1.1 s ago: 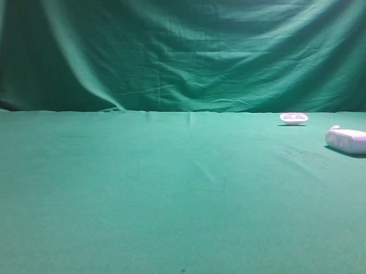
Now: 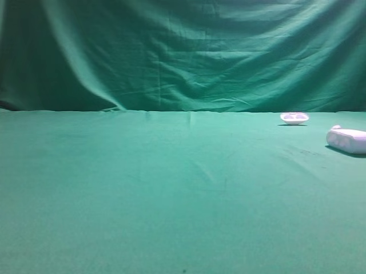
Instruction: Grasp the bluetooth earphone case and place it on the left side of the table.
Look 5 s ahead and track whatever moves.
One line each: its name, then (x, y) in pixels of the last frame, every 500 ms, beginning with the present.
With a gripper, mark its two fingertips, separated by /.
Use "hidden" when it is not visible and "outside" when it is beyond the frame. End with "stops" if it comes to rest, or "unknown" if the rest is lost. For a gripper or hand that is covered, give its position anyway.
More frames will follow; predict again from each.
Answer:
white earphone case: (348, 141) (348, 141) (348, 141) (348, 141) (348, 141) (338, 130) (247, 80) (62, 88) (19, 131) (18, 140) (18, 140)
black robot gripper: outside outside outside (333, 112)/(365, 107) (323, 139)/(364, 133) (316, 136)/(348, 129) (226, 84)/(260, 79) (41, 92)/(80, 91) (0, 125)/(48, 125) outside outside

